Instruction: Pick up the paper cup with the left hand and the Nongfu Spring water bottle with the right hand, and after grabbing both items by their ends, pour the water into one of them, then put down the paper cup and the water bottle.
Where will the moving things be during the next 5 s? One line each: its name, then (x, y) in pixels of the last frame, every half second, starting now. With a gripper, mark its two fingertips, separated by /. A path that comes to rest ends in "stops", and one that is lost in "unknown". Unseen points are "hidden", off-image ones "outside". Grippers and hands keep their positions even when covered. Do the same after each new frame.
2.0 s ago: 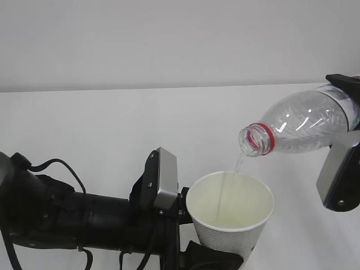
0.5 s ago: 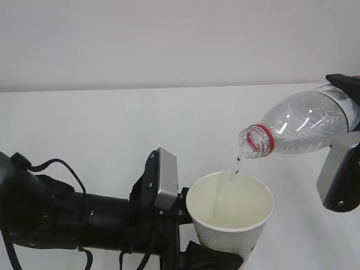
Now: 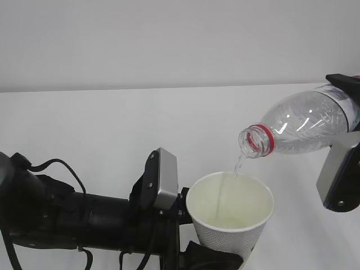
robot's right gripper: (321, 113)/(333, 80) (321, 112)/(333, 79) (321, 110)/(334, 77) (322, 110)/(335, 76) (322, 109)/(335, 76) (323, 108)/(336, 75) stops

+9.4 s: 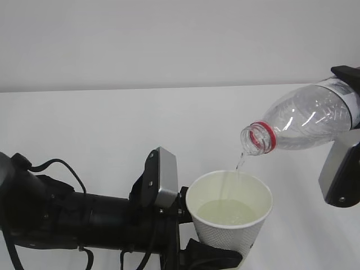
white paper cup: (228, 219) (228, 219) (228, 219) (228, 219) (228, 219) (228, 219) (227, 214) (225, 207) stops
clear water bottle with red label: (321, 111) (321, 110) (321, 110) (321, 110) (321, 110) (322, 109) (325, 105) (332, 98) (341, 87) (349, 74) (351, 73)
robot's left gripper: (227, 222)/(236, 257) (227, 221)/(236, 256) (227, 221)/(236, 256) (227, 221)/(236, 256) (227, 221)/(236, 257) (227, 222)/(236, 257) (226, 216)/(236, 250) (224, 209)/(236, 240) stops
robot's right gripper: (326, 105)/(338, 72) (327, 104)/(339, 71) (327, 104)/(339, 71) (327, 103)/(339, 70) (327, 103)/(339, 70) (327, 103)/(339, 70) (325, 104)/(341, 70) (323, 103)/(345, 70) (321, 96)/(353, 69) (321, 87)/(356, 72) (336, 78)/outside

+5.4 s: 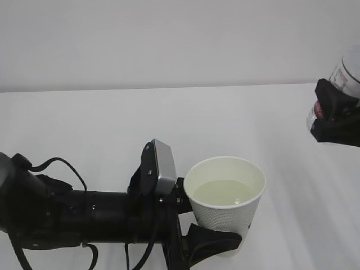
clear water bottle with red label: (352, 73) (325, 100) (299, 119) (280, 114) (272, 115) (272, 118) (272, 120) (273, 125) (267, 131) (266, 131) (263, 133)
robot's right gripper: (321, 90)/(354, 86) (296, 129)/(325, 125) (271, 135)/(297, 132) (254, 129)/(278, 126) (248, 131)/(274, 127) (247, 128)/(276, 124) (246, 128)/(276, 124) (251, 138)/(281, 135) (242, 142)/(273, 135) (238, 145)/(272, 137) (239, 157)/(272, 147)

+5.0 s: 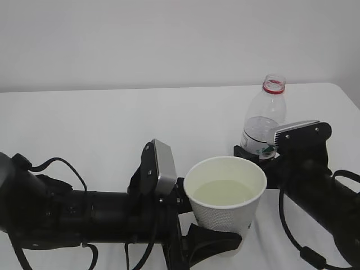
white paper cup: (224, 204) (224, 205) (224, 205) (220, 194) (205, 170) (181, 155) (152, 145) (123, 134) (101, 124) (93, 117) (95, 118)
robot's left gripper: (223, 207)/(236, 238) (223, 208)/(236, 239) (223, 208)/(236, 239) (222, 203)/(235, 233) (207, 177)/(223, 197) (181, 156)/(197, 173) (150, 139)/(166, 151) (119, 138)/(135, 147) (100, 129)/(119, 135) (92, 134)/(112, 139) (94, 126)/(114, 131)
robot's right gripper: (238, 155)/(271, 146) (243, 157)/(277, 147) (262, 181)/(296, 169) (275, 160)/(312, 149) (280, 157)/(314, 147) (280, 156)/(314, 147) (284, 155)/(318, 146) (287, 154)/(322, 146) stops

